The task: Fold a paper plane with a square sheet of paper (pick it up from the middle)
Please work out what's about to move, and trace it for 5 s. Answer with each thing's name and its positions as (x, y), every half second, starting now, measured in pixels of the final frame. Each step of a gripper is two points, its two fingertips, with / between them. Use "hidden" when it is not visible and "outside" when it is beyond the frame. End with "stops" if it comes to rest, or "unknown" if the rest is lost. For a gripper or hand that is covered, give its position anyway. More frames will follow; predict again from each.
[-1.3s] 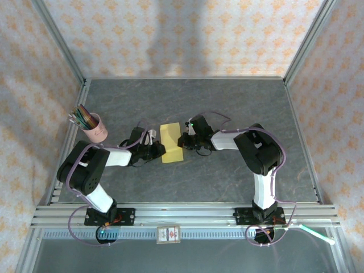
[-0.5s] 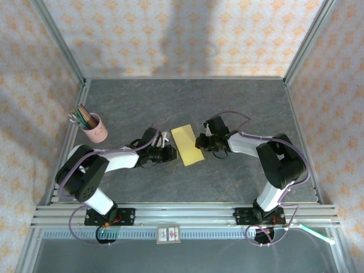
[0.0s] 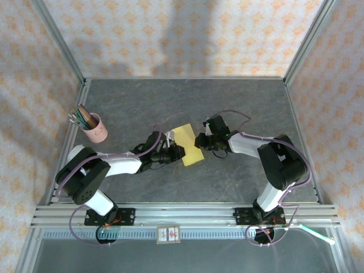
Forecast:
folded yellow paper: (188, 145) (185, 147) (183, 149) (181, 150) (183, 151) (185, 150) (184, 146) (184, 147) (184, 147) (184, 147) (183, 142)
robot's left gripper: (184, 154)/(186, 153) (177, 149)/(179, 147) (175, 157)/(178, 156) (176, 160)/(178, 159) (176, 160)/(178, 159) (178, 156)/(181, 155) (177, 153)/(180, 152) (176, 155)/(178, 154) stops
robot's right gripper: (196, 144)/(198, 144) (193, 155)/(195, 155) (190, 156)/(192, 156) (188, 151)/(191, 152) (183, 140)/(186, 141) (187, 136)/(190, 137) (186, 138)/(189, 139) (185, 139)/(188, 140) (176, 139)/(178, 140) (171, 143)/(173, 144) (171, 138)/(172, 139)

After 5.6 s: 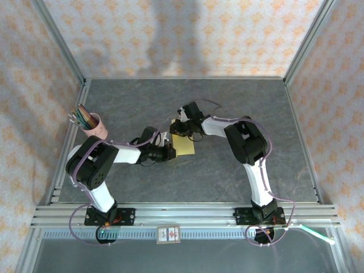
folded yellow paper: (183, 136) (188, 146) stops
robot's right gripper: (170, 133)/(172, 133) (177, 141)/(179, 142) (177, 142)/(179, 142) (177, 142)/(179, 142) (176, 140)/(177, 141) (175, 139)/(177, 140) (175, 134)/(176, 134) (177, 123)/(178, 123) (183, 131)/(184, 132) (178, 139)/(180, 140) (180, 141)/(181, 141)

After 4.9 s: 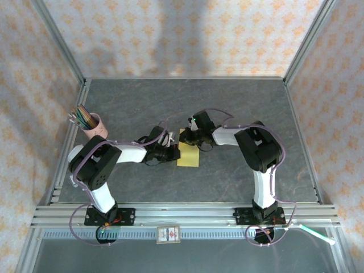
robot's left gripper: (180, 157)/(180, 157) (177, 161)/(177, 161) (176, 165)/(176, 165) (175, 164)/(175, 164) (179, 163)/(179, 163) (179, 162)/(181, 162) (179, 148)/(181, 146) (184, 148)/(186, 147) stops
robot's right gripper: (180, 140)/(181, 141) (180, 141)/(181, 141) (180, 141)/(181, 141) (180, 141)/(181, 141) (180, 141)/(181, 141) (179, 141)/(180, 141) (190, 141)/(194, 142) (198, 153)/(203, 154) (199, 159)/(204, 160) stops

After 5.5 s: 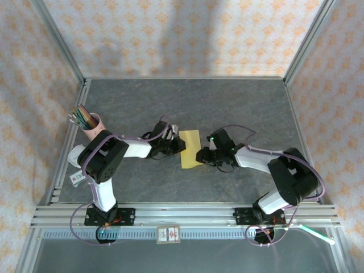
folded yellow paper: (191, 149) (191, 149) (191, 149) (191, 149) (189, 150) (187, 151) (187, 152) (187, 152) (188, 152) (190, 154) (194, 158)
robot's left gripper: (184, 148)/(185, 147) (184, 148)/(185, 147) (184, 148)/(185, 147) (183, 148)/(186, 147) (181, 142)/(187, 142) (185, 158)/(193, 164) (189, 158)/(198, 167) (192, 159)/(197, 163) (195, 161)/(195, 161) (196, 163)/(197, 163) (198, 166)/(198, 166)
robot's right gripper: (197, 159)/(202, 160) (195, 155)/(199, 156) (196, 153)/(200, 154) (196, 150)/(198, 150) (196, 152)/(196, 152) (195, 153)/(195, 153) (195, 153)/(195, 153) (195, 154)/(195, 154) (195, 155)/(195, 155) (199, 147)/(203, 151) (199, 136)/(202, 139)

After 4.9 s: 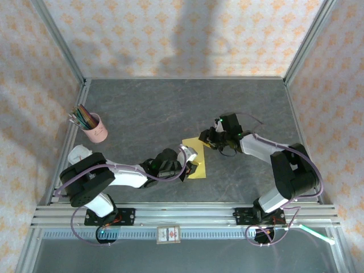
robot's left gripper: (198, 165)/(199, 165) (198, 166)/(198, 166) (194, 165)/(194, 166) (191, 162)/(191, 162) (190, 159)/(190, 160) (188, 159)/(188, 159) (187, 160)/(187, 160) stops
robot's right gripper: (199, 139)/(203, 142) (194, 143)/(198, 145) stops

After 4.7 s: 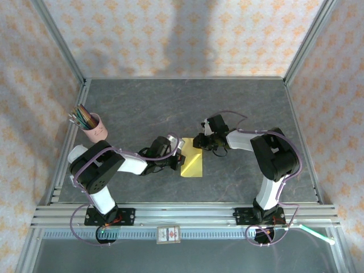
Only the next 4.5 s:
robot's right gripper: (194, 145)/(197, 146) (194, 145)/(197, 146) (194, 145)/(197, 146) (193, 140)/(197, 141) (198, 144)/(201, 145) (192, 166)/(192, 166) (185, 168)/(185, 168) (183, 166)/(183, 166) (184, 168)/(184, 168) (185, 169)/(185, 169)

